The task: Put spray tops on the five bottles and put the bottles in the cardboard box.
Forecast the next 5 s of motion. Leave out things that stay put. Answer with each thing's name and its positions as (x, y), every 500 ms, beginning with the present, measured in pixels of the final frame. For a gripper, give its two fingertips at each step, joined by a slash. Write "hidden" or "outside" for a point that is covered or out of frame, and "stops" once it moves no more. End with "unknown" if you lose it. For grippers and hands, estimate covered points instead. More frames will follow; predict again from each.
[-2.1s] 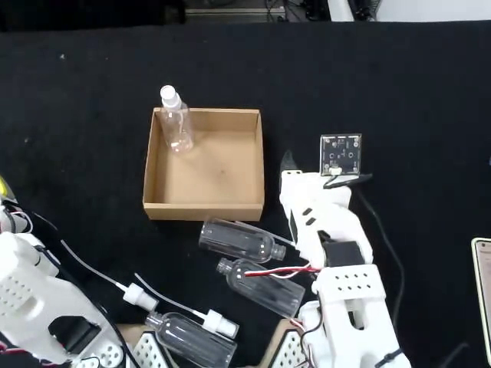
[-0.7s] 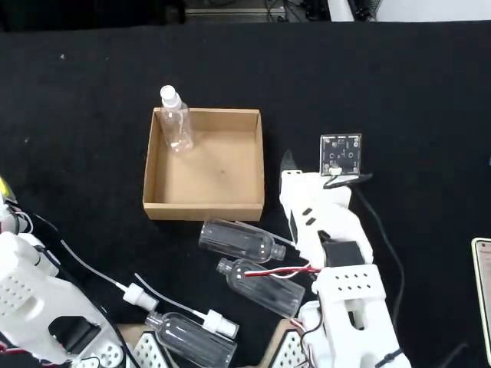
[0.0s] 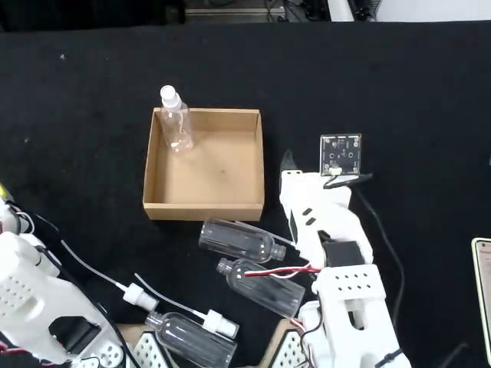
clear bottle with white spray top: hidden hidden (8, 180) (79, 157) (151, 134) (165, 140) (168, 146) (174, 145) (177, 148) stops
left gripper: outside outside (0, 170)/(19, 152) (68, 143)/(98, 135) (137, 117)/(176, 118) (152, 123)/(189, 127) (154, 124)/(191, 128) (160, 125)/(195, 130) (163, 127)/(202, 132) (162, 127)/(205, 135) (154, 143)/(197, 150)

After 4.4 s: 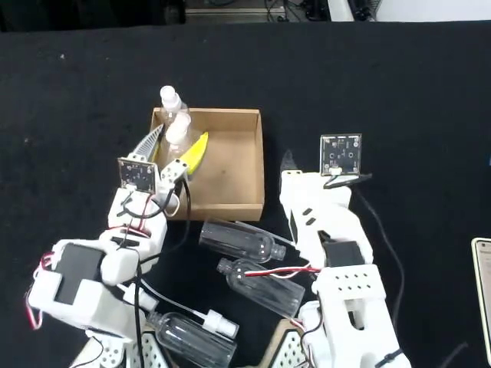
clear bottle with white spray top: (179, 149) (177, 150) (176, 151) (176, 151) (176, 151) (176, 151) (176, 150) (172, 146) stops
left gripper: (163, 124)/(207, 132) (155, 140)/(199, 147) (147, 156)/(190, 162) (109, 172)/(139, 171) (85, 177)/(96, 174) (81, 178)/(88, 175) stops
right gripper: (288, 150)/(321, 152) (288, 150)/(321, 152) (288, 150)/(321, 152) (289, 151)/(320, 152) (234, 155)/(248, 152) (201, 170)/(208, 165) (185, 176)/(191, 171) (175, 164)/(183, 160) (179, 171)/(186, 166) (206, 146)/(214, 143) (196, 149)/(204, 146)

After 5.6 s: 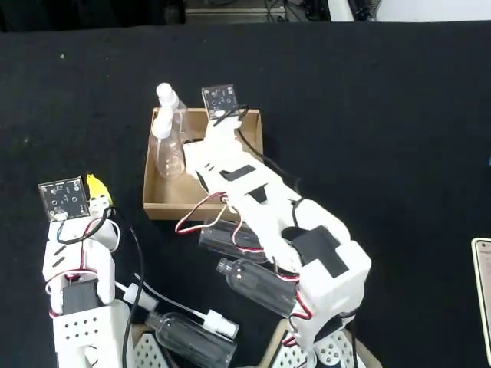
right gripper: (189, 143)/(196, 140) (194, 133)/(202, 131) (192, 135)/(199, 132) (189, 136)/(197, 133) (197, 152)/(204, 148) (166, 178)/(173, 173) (163, 174)/(170, 169) (162, 169)/(170, 164) (168, 167)/(176, 163) (201, 165)/(210, 161) (249, 160)/(259, 157)

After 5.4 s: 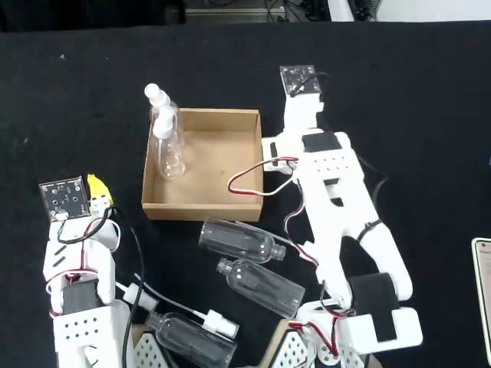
left gripper: (82, 178)/(89, 175) (82, 178)/(89, 175) (82, 178)/(89, 175) (82, 178)/(89, 175) (82, 178)/(89, 175) (82, 178)/(89, 175) (82, 178)/(89, 175) (76, 186)/(83, 182) (36, 197)/(42, 192) (0, 201)/(1, 195) (0, 200)/(4, 195)
right gripper: (287, 157)/(298, 155) (269, 154)/(281, 151) (263, 159)/(275, 156) (263, 161)/(274, 158) (264, 163)/(273, 160) (265, 164)/(274, 160) (269, 160)/(279, 156) (295, 180)/(315, 173) (226, 256)/(246, 234) (194, 315)/(211, 284) (193, 326)/(208, 292)

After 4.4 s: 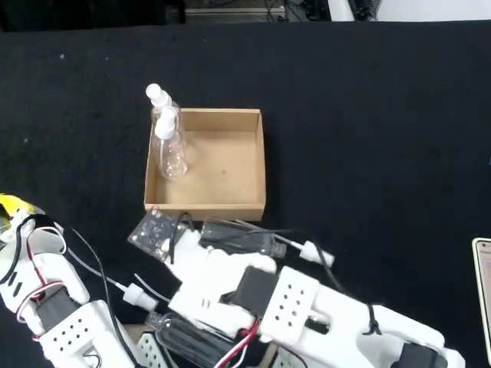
clear bottle without top: (193, 340) (193, 340) (193, 340) (193, 340) (193, 340) hidden hidden (239, 279) (318, 228) (389, 230) hidden
white spray top with tube: (209, 317) (209, 317) hidden hidden hidden (213, 306) (219, 290) hidden (219, 291) stops
left gripper: (0, 202)/(0, 195) (0, 200)/(4, 195) outside outside outside outside outside outside outside (17, 236)/(25, 234) (37, 246)/(46, 242)
right gripper: (194, 313)/(212, 282) (193, 324)/(209, 289) (192, 337)/(207, 301) (192, 349)/(206, 314) (195, 354)/(207, 321) (203, 347)/(212, 318) (211, 331)/(218, 303) (235, 293)/(248, 268) (307, 239)/(332, 224) (376, 237)/(404, 231) (398, 239)/(424, 231)

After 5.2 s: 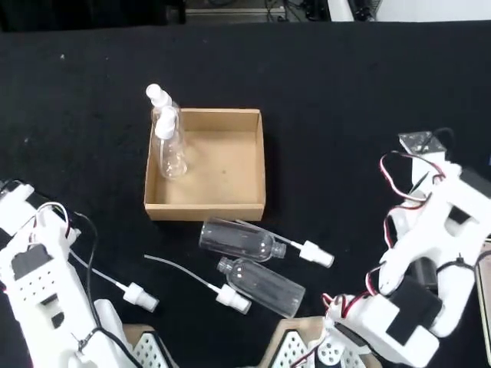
clear bottle without top: hidden hidden hidden hidden (420, 233) (419, 234) (416, 238) (415, 241) (406, 215) (413, 218) (424, 229)
left gripper: (40, 248)/(48, 245) (42, 251)/(51, 247) (42, 251)/(51, 247) (42, 251)/(51, 247) (42, 251)/(51, 247) (42, 251)/(51, 247) (42, 251)/(51, 247) (42, 251)/(51, 247) (43, 240)/(52, 238) (74, 253)/(80, 258) (113, 272)/(115, 287)
right gripper: (408, 238)/(433, 228) (417, 242)/(441, 229) (415, 243)/(438, 228) (412, 243)/(435, 228) (410, 243)/(433, 227) (409, 244)/(431, 227) (408, 249)/(429, 230) (408, 254)/(427, 233) (394, 224)/(419, 210) (400, 225)/(427, 214) (411, 236)/(439, 226)

